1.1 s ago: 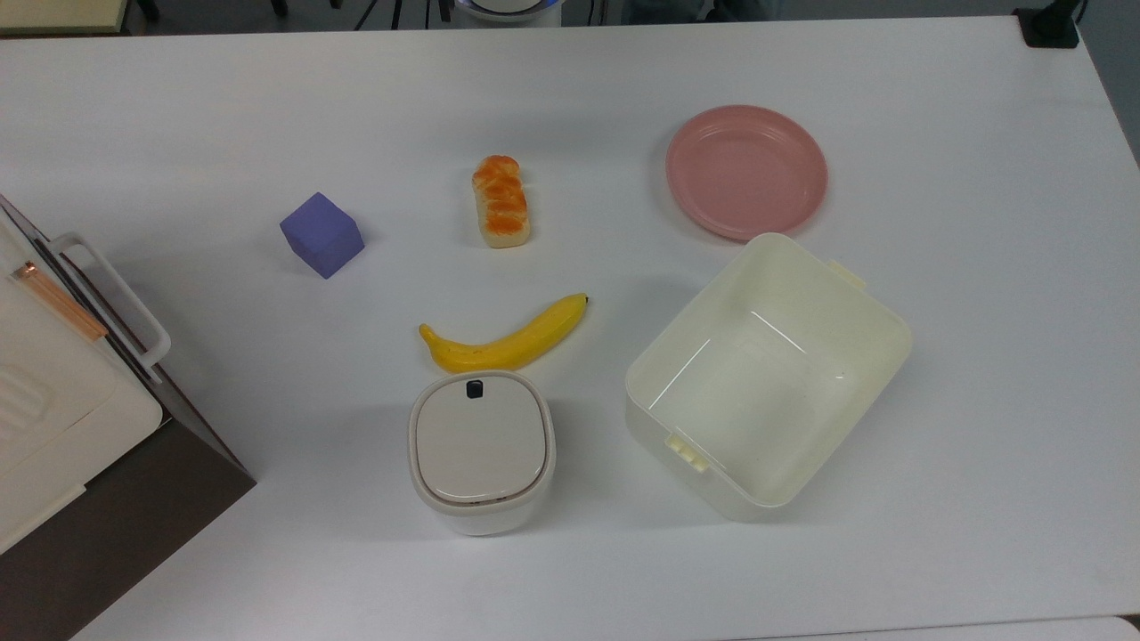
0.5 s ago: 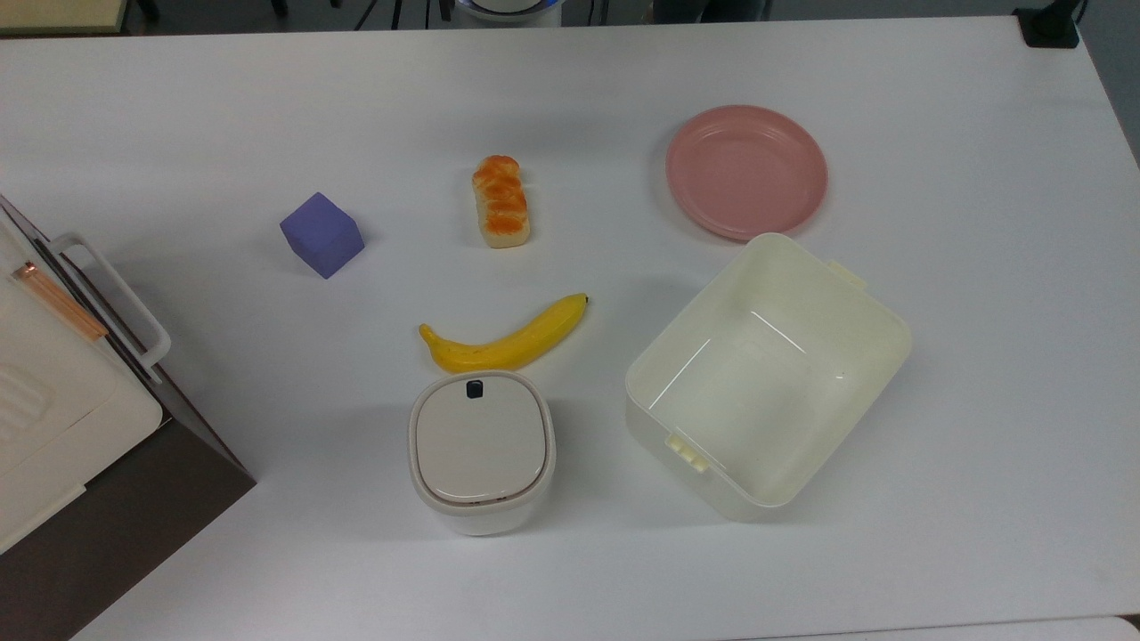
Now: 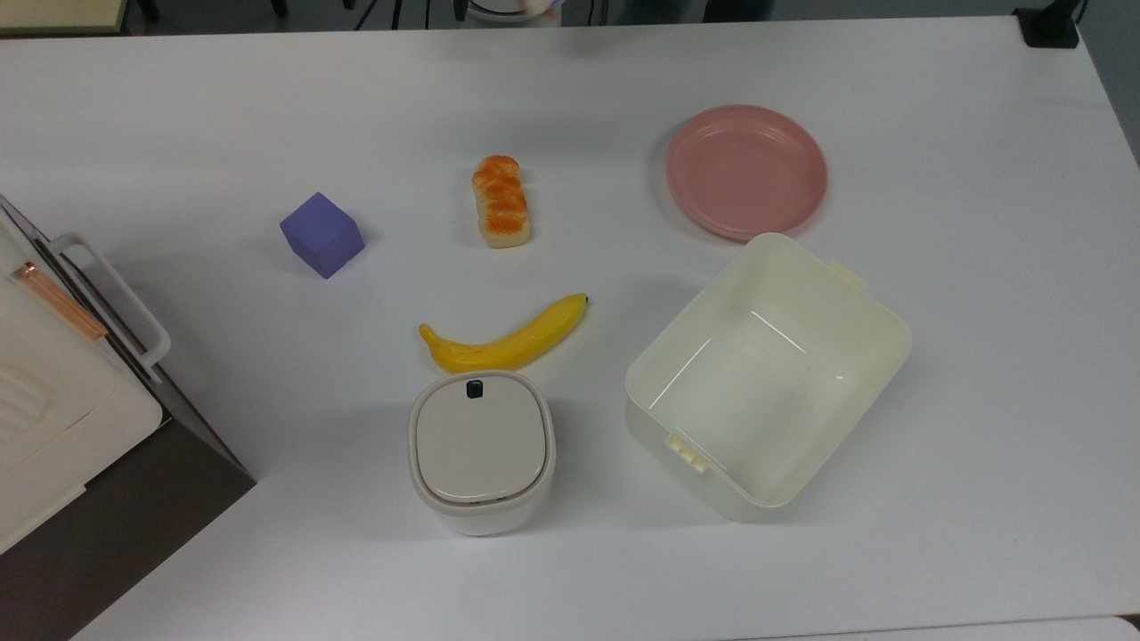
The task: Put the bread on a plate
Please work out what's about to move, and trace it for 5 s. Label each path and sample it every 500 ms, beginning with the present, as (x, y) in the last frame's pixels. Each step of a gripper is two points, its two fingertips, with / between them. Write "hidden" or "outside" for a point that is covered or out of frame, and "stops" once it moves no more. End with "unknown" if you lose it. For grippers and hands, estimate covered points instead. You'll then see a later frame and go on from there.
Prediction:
toasted bread loaf: (502, 201) (504, 201) (544, 203) (549, 203) stops
white garlic bulb: hidden (391, 224) (414, 250) stops
gripper: (353, 4)/(454, 14) outside/(459, 8) outside outside outside outside (377, 26)/(474, 32) (443, 84)/(518, 112) (507, 135)/(563, 176) (521, 165)/(569, 206) (541, 191)/(570, 214)

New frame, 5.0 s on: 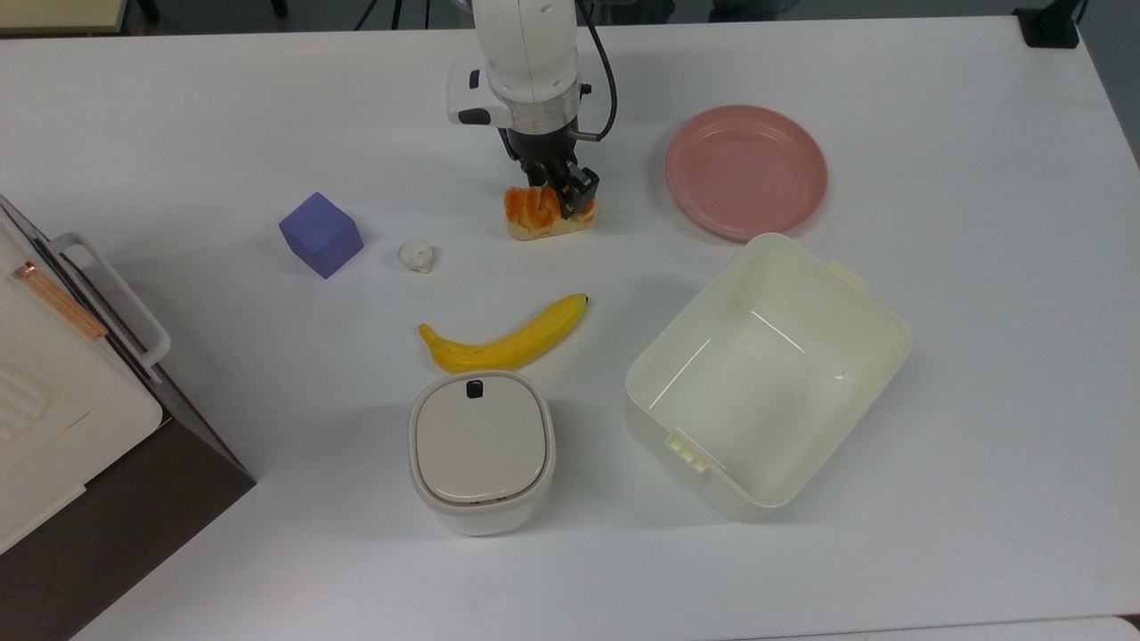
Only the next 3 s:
toasted bread loaf: (550, 208) (603, 194) (711, 153) (719, 142) stops
gripper: (541, 190)/(570, 214) (590, 176)/(616, 192) (717, 127)/(748, 139) (728, 108)/(796, 134) (698, 99)/(776, 120) (510, 63)/(602, 64) (402, 40)/(502, 44)

